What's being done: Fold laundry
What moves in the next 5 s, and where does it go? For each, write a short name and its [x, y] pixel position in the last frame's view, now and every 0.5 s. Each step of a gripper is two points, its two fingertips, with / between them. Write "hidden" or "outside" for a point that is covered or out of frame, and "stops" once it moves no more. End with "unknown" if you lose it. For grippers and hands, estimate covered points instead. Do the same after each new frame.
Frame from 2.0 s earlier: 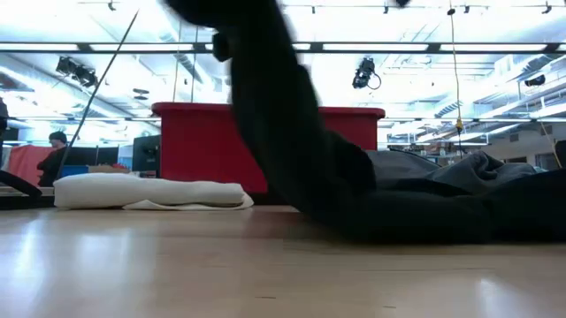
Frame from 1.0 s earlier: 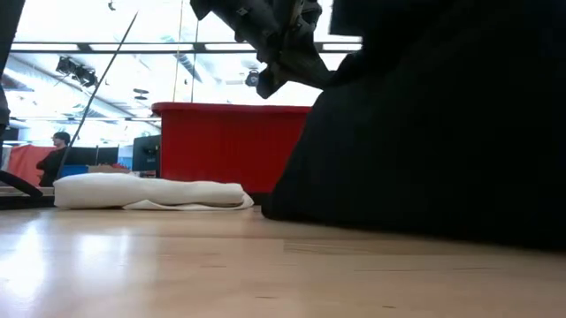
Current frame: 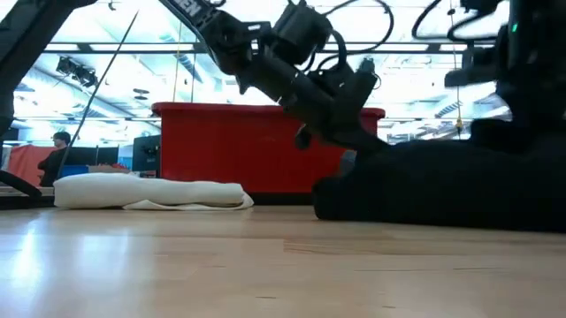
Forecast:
black garment: [455, 184] [455, 188] [455, 188] [438, 201] [429, 200] [424, 200] [424, 200] [426, 200] [429, 201] [432, 201] [423, 199]
robot's left gripper: [371, 149]/[372, 148] [360, 140]/[368, 131] [422, 107]/[428, 92] [365, 220]/[374, 210] [366, 120]/[372, 100] [328, 164]/[337, 152] [367, 171]/[394, 134] [363, 225]/[405, 181] [383, 226]/[407, 200] [408, 231]/[411, 227] [408, 130]/[411, 126]
robot's right gripper: [544, 151]/[549, 150] outside [496, 119]/[527, 122] [508, 198]/[537, 203] [512, 154]/[542, 164] [545, 174]/outside outside outside outside [554, 227]/[559, 231] [484, 152]/[487, 156]

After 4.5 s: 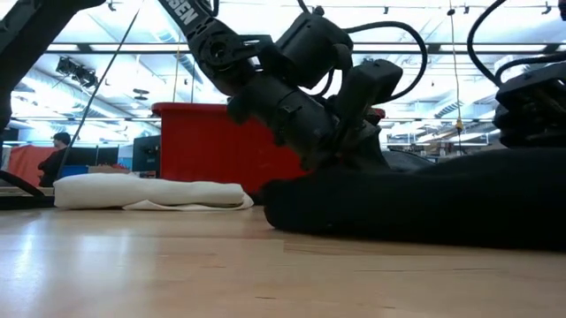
black garment: [432, 201] [423, 199] [414, 197] [408, 197] [407, 197] [408, 198] [410, 190] [416, 156] [416, 126] [427, 114] [444, 129]
robot's left gripper: [408, 231]/[411, 227] [408, 130]/[411, 126] [347, 187]/[349, 184] [309, 167]/[333, 134] [308, 199]/[334, 159] [326, 226]/[350, 185] [373, 197]/[377, 186] [379, 116]/[380, 109] [374, 78]/[376, 73] [394, 98]/[396, 94] [402, 127]/[404, 125]
robot's right gripper: [554, 227]/[559, 231] [484, 152]/[487, 156] [506, 176]/[518, 184] [516, 157]/outside [489, 176]/outside [478, 199]/[545, 243] [443, 204]/[467, 223] [420, 156]/[425, 161] [428, 110]/[432, 113] [455, 116]/[459, 118] [482, 132]/[487, 133]

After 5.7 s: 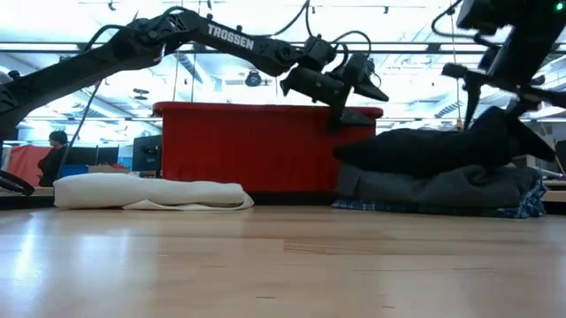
black garment: [444, 147] [439, 151] [438, 155] stops
gray Reebok shirt: hidden hidden hidden hidden hidden hidden hidden hidden [246, 88] [255, 54] [158, 37]
robot's left gripper: [377, 121]/[389, 97] [374, 112]/[384, 87] [345, 68]/[352, 42] [304, 89]/[316, 69] [229, 147]/[248, 140] [223, 175]/[241, 172] [234, 160]/[235, 160] [241, 74]/[241, 74] [245, 17]/[246, 17] outside outside
robot's right gripper: [466, 132]/[489, 140] [456, 90]/[480, 97] [415, 136]/[433, 141] [398, 121]/[414, 129] [393, 75]/[405, 83] [367, 96]/[378, 105] [362, 102]/[372, 112] [373, 109]/[385, 116] [372, 108]/[383, 114] [350, 82]/[358, 92] [351, 17]/[354, 34]

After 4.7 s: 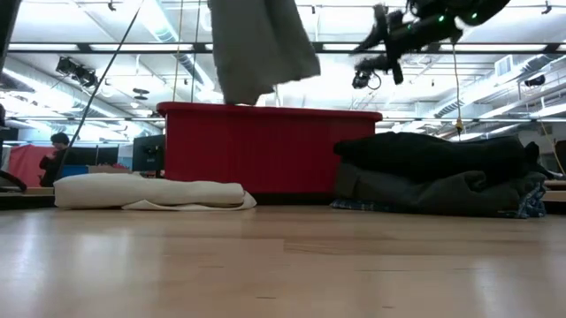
gray Reebok shirt: [261, 44] [90, 32] [214, 48] [274, 45] [268, 43] [277, 60] [269, 55] [272, 55] [276, 56] [283, 59] [315, 80]
robot's right gripper: [348, 54]/[353, 67] [351, 7]/[352, 27] outside/[379, 3] outside/[370, 11] [328, 2]/[330, 23] [318, 57]/[319, 59] [305, 22]/[317, 53] [298, 25]/[315, 46] [304, 34]/[324, 49] [323, 27]/[345, 38] [316, 50]/[318, 51]

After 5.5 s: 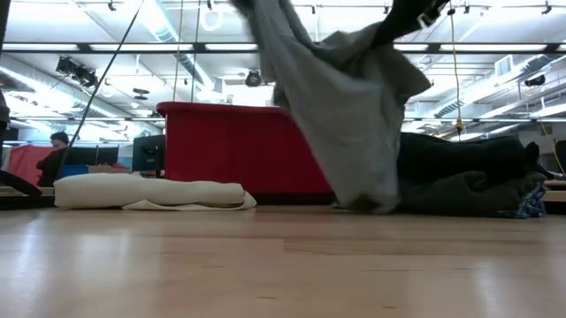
gray Reebok shirt: [347, 102] [377, 136] [384, 170] [394, 165] [402, 152] [397, 154] [371, 166] [335, 186] [325, 190] stops
robot's left gripper: outside [174, 44]/[177, 39] [180, 67]/[189, 22] [289, 83]/[302, 70] [242, 175]/[259, 171] [228, 212]/[234, 210] [187, 89]/[188, 88] outside [164, 155]/[183, 139] [162, 192]/[162, 181] [165, 221]/[163, 213]
robot's right gripper: [371, 47]/[371, 47] [421, 29]/[421, 30] outside [472, 22]/[472, 22] [470, 36]/[470, 36] [467, 38]/[467, 38] [474, 42]/[474, 42] [505, 88]/[505, 89] [538, 115]/[538, 115] [537, 111]/[536, 111] [533, 109]/[532, 109]

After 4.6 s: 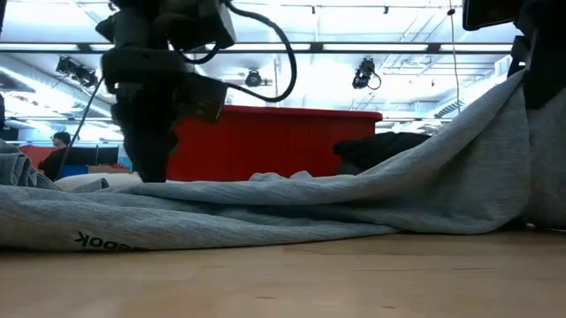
gray Reebok shirt: [323, 190] [323, 190] [309, 178] [292, 122] [279, 93] [274, 143] [269, 194] [265, 234] stops
robot's left gripper: [161, 200]/[161, 189] [163, 226]/[160, 219] [151, 172]/[151, 171] [172, 33]/[172, 33] outside outside outside [130, 105]/[131, 85] [41, 51]/[42, 6] outside outside
robot's right gripper: [531, 110]/[531, 111] [533, 109]/[532, 110] [504, 124]/[504, 124] [432, 66]/[432, 66] outside outside outside [405, 91]/[401, 116] [333, 104]/[320, 112] [248, 173]/[239, 172] [232, 243]/[225, 238]

